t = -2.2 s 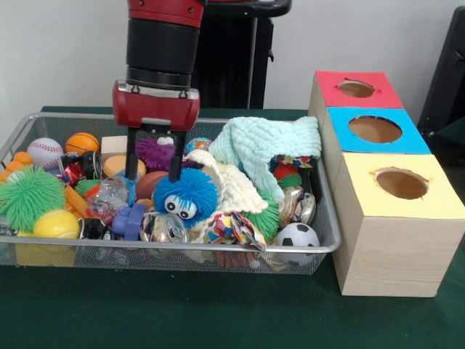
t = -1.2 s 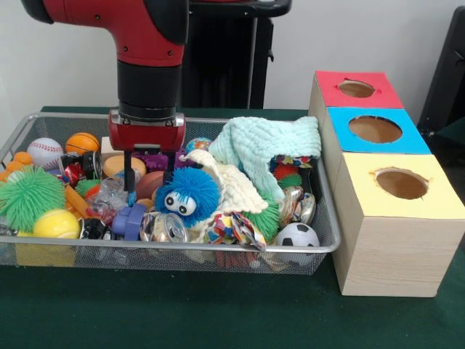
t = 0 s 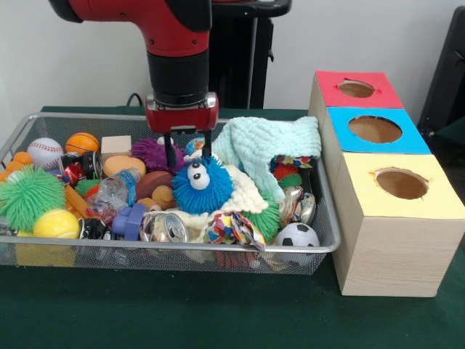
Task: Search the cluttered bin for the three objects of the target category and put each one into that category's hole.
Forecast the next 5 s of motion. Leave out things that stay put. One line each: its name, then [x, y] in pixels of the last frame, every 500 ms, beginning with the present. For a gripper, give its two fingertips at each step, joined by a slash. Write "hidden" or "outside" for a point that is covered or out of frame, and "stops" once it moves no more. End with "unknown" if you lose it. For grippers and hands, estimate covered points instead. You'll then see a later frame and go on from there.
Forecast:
robot gripper: [171, 167]/[207, 162] [200, 161]/[235, 159] [219, 166]/[253, 160] [238, 169]/[274, 163] [245, 156]/[283, 152] [219, 154]/[258, 153] [185, 158]/[226, 159] [160, 167]/[202, 168] [156, 177]/[195, 178] [159, 179]/[198, 179] [165, 177]/[204, 176]

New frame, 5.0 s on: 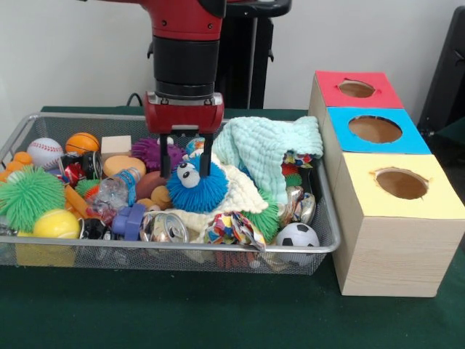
blue spiky ball with eyes: [197, 185] [198, 184] [201, 184] [201, 183] [202, 183] [205, 183] [207, 180] [207, 172] [208, 156] [210, 136] [211, 129]
robot gripper: [165, 177]/[204, 176] [171, 181]/[209, 180] [175, 188]/[212, 186] [177, 189]/[214, 187] [186, 188]/[211, 186] [197, 186]/[213, 185] [202, 182]/[217, 181] [202, 170]/[217, 170] [202, 150]/[219, 151] [204, 128]/[222, 129] [204, 120]/[222, 121]

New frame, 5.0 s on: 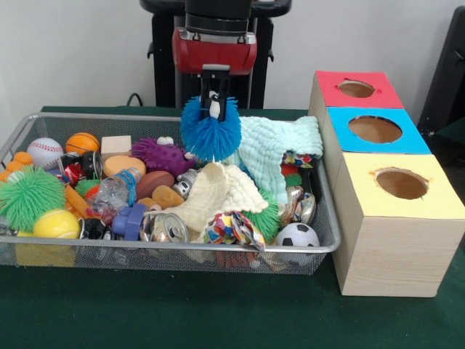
blue spiky ball with eyes: [211, 129] [211, 127] [213, 118] [224, 102] [238, 83] [248, 65] [263, 68] [279, 76] [283, 89] stops
robot gripper: [204, 120]/[222, 121] [204, 118]/[222, 119] [206, 109]/[223, 110] [218, 92]/[236, 94] [233, 71]/[252, 73] [243, 52]/[263, 54] [259, 57]/[278, 59] [276, 67]/[295, 68] [281, 79]/[299, 79] stops

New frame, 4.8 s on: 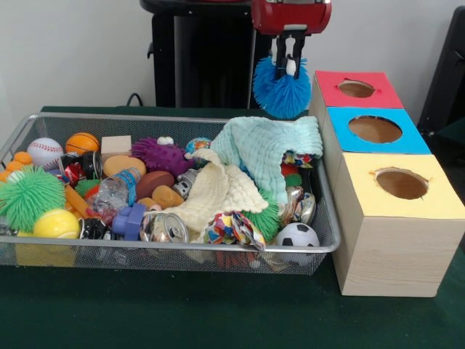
blue spiky ball with eyes: [282, 87] [280, 86] [282, 81] [287, 73] [287, 69] [286, 67] [285, 65] [286, 60] [286, 59] [286, 53] [286, 41]
robot gripper: [279, 79]/[296, 79] [277, 77]/[294, 78] [280, 72]/[297, 73] [284, 63]/[302, 64] [284, 58]/[302, 58] [283, 55]/[301, 56] [282, 53]/[300, 54] [283, 47]/[302, 48] [283, 46]/[302, 47] [283, 39]/[302, 41] [282, 27]/[301, 28]

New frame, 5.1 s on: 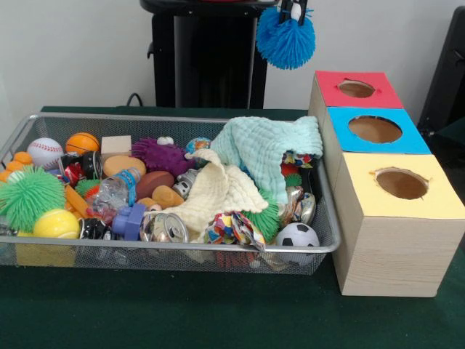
blue spiky ball with eyes: [286, 38] [282, 28] [280, 23] [280, 22] [283, 20] [296, 9] [315, 10] [327, 23] [324, 46] [326, 59] [337, 52]
robot gripper: [282, 24]/[301, 25] [278, 16]/[296, 18] [277, 11]/[294, 14] [277, 9]/[294, 12] [280, 7]/[296, 9] outside outside [324, 11]/[339, 13] [321, 35]/[336, 37] [322, 50]/[336, 53] [333, 44]/[347, 48]

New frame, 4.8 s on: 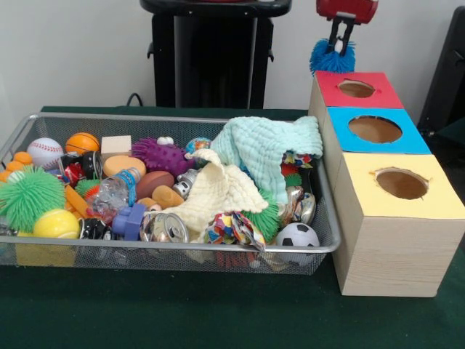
blue spiky ball with eyes: [333, 60] [343, 41] [359, 27] [374, 22] [379, 44] [368, 73] [358, 85] [356, 84] [358, 76] [364, 61] [360, 65]
robot gripper: [328, 53]/[342, 56] [341, 31]/[354, 35] [356, 15]/[371, 19] [371, 8]/[387, 12] [375, 30]/[391, 34] [363, 61]/[379, 65] [349, 78]/[364, 82] [347, 78]/[362, 81] [353, 66]/[368, 69] [364, 47]/[379, 50] [355, 54]/[368, 57]

